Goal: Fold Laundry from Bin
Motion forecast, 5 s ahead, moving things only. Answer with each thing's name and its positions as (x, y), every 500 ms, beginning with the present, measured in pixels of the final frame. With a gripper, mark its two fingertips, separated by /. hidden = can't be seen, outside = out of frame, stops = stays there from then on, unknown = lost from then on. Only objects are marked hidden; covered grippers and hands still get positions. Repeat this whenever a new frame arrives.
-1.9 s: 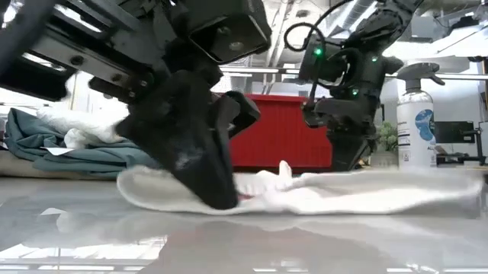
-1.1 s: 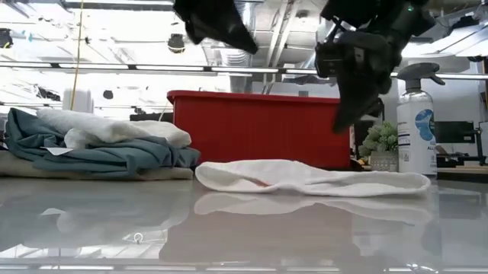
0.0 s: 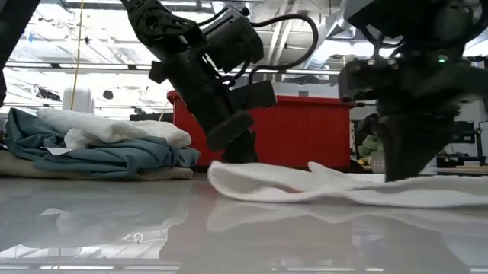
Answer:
white cloth: (349, 187) (364, 188) (365, 188) (368, 191) (377, 197) (377, 194) (377, 191) (377, 190) (377, 190) (351, 187) (320, 186)
robot's left gripper: (257, 191)/(257, 191) (281, 136)/(281, 136) (276, 126)/(276, 126) (261, 163)/(261, 163) (246, 177)/(246, 177) (289, 100)/(289, 100) (317, 91)/(317, 91) (329, 130)/(329, 130) (350, 175)/(350, 175) (288, 199)/(288, 199) (266, 141)/(266, 141)
robot's right gripper: (407, 205)/(407, 205) (410, 151)/(405, 153) (343, 129)/(342, 130) (332, 185)/(332, 185) (437, 206)/(434, 206) (466, 109)/(461, 112) outside outside outside outside (459, 128)/(459, 129)

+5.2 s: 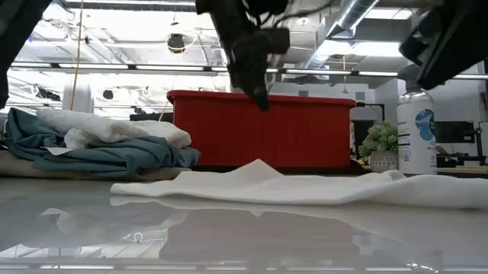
white cloth: (309, 186) (309, 186) (309, 186) (319, 179) (329, 172) (331, 166) (320, 162) (313, 164) (307, 166) stops
robot's left gripper: (266, 112)/(266, 112) (258, 109)/(258, 109) (262, 144)/(262, 144) (258, 160)/(258, 160) (245, 182)/(245, 182) (242, 185)/(242, 185) (240, 187)/(240, 187) (238, 188)/(238, 188) (236, 189)/(236, 189) (237, 184)/(237, 184) (258, 111)/(258, 111)
robot's right gripper: (438, 83)/(431, 88) (462, 146)/(387, 141) (462, 214)/(400, 188) (444, 206)/(441, 205) (432, 158)/(429, 158) (395, 85)/(394, 86) (364, 131)/(364, 132) (351, 140)/(352, 140) (328, 142)/(328, 142) (301, 139)/(302, 139) (300, 139)/(308, 142)

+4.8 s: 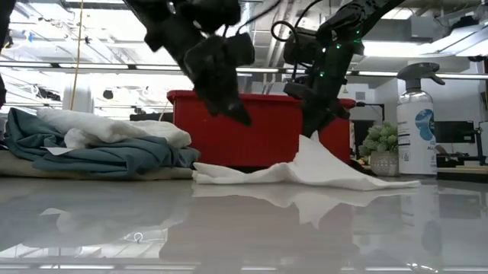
white cloth: (307, 169) (310, 169) (310, 169) (310, 169) (307, 174) (305, 167) (292, 164) (278, 161) (277, 160) (276, 160) (279, 154)
robot's left gripper: (251, 124)/(251, 124) (263, 111)/(263, 111) (314, 67)/(313, 66) (379, 138)/(382, 145) (355, 180)/(359, 193) (332, 155)/(333, 155) (276, 141)/(276, 141) (264, 120)/(264, 120) (260, 118)/(260, 118) (259, 118)/(259, 118) (253, 111)/(253, 111)
robot's right gripper: (302, 141)/(304, 142) (316, 130)/(328, 131) (353, 92)/(366, 95) (365, 73)/(376, 78) (374, 69)/(383, 74) (384, 71)/(392, 74) (374, 72)/(383, 76) (371, 123)/(361, 121) (385, 161)/(366, 154) (387, 187)/(363, 177) (371, 177)/(370, 176)

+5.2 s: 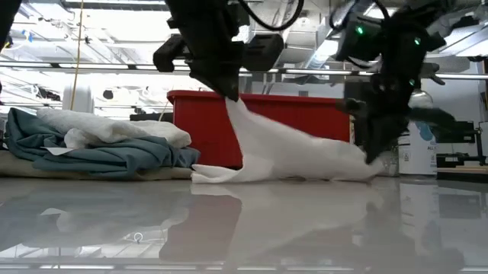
white cloth: (281, 152) (272, 155) (263, 157) (253, 157) (241, 158) (230, 160) stops
robot's left gripper: (237, 99)/(237, 99) (230, 116)/(231, 116) (231, 115)/(231, 115) (230, 116)/(230, 116) (229, 119)/(229, 119) (225, 120)/(225, 120) (224, 120)/(224, 120) (224, 122)/(224, 122) (224, 127)/(224, 127) stops
robot's right gripper: (367, 164)/(366, 164) (333, 144)/(333, 144) (296, 144)/(296, 144) (273, 136)/(273, 136) (254, 138)/(254, 138) (236, 155)/(236, 154) (242, 155)/(240, 154) (242, 146)/(238, 142) (244, 138)/(239, 137) (259, 132)/(255, 135) (251, 150)/(251, 150)

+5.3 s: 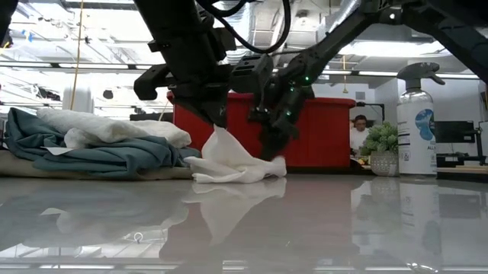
white cloth: (233, 162) (235, 165) (236, 167) (236, 167) (249, 167) (279, 168) (280, 170) (278, 170) (276, 170) stops
robot's left gripper: (224, 127)/(225, 127) (216, 139)/(223, 140) (143, 94)/(162, 99) (193, 130)/(209, 131) (218, 77)/(233, 68) (218, 97)/(231, 84) (216, 134)/(228, 125) (223, 140)/(219, 139) (225, 148)/(231, 139) (215, 155)/(224, 142) (217, 172)/(228, 158)
robot's right gripper: (257, 165)/(257, 165) (268, 178)/(268, 178) (269, 179)/(269, 179) (271, 180)/(271, 180) (292, 185)/(292, 185) (327, 188)/(327, 188) (329, 191)/(329, 191) (327, 192)/(327, 192) (324, 192)/(324, 192) (321, 192)/(321, 192) (319, 192)/(319, 192)

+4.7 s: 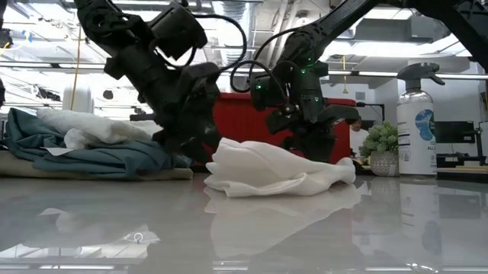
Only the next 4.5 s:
white cloth: (274, 170) (273, 170) (272, 170) (271, 170) (268, 170) (265, 167) (262, 174) (258, 178) (263, 175) (264, 174)
robot's left gripper: (213, 164)/(223, 151) (223, 166)/(234, 150) (218, 170)/(230, 155) (226, 161)/(226, 160) (232, 141)/(232, 141) (207, 115)/(207, 115) (214, 107)/(214, 106) (215, 103)/(227, 76) (227, 109)/(240, 89) (227, 111)/(239, 93)
robot's right gripper: (320, 192)/(320, 192) (319, 192)/(319, 192) (318, 192)/(318, 192) (316, 193)/(316, 193) (314, 192)/(314, 192) (315, 192)/(314, 192) (314, 192)/(314, 192) (315, 191)/(314, 191) (297, 144)/(296, 145) (310, 142)/(315, 147)

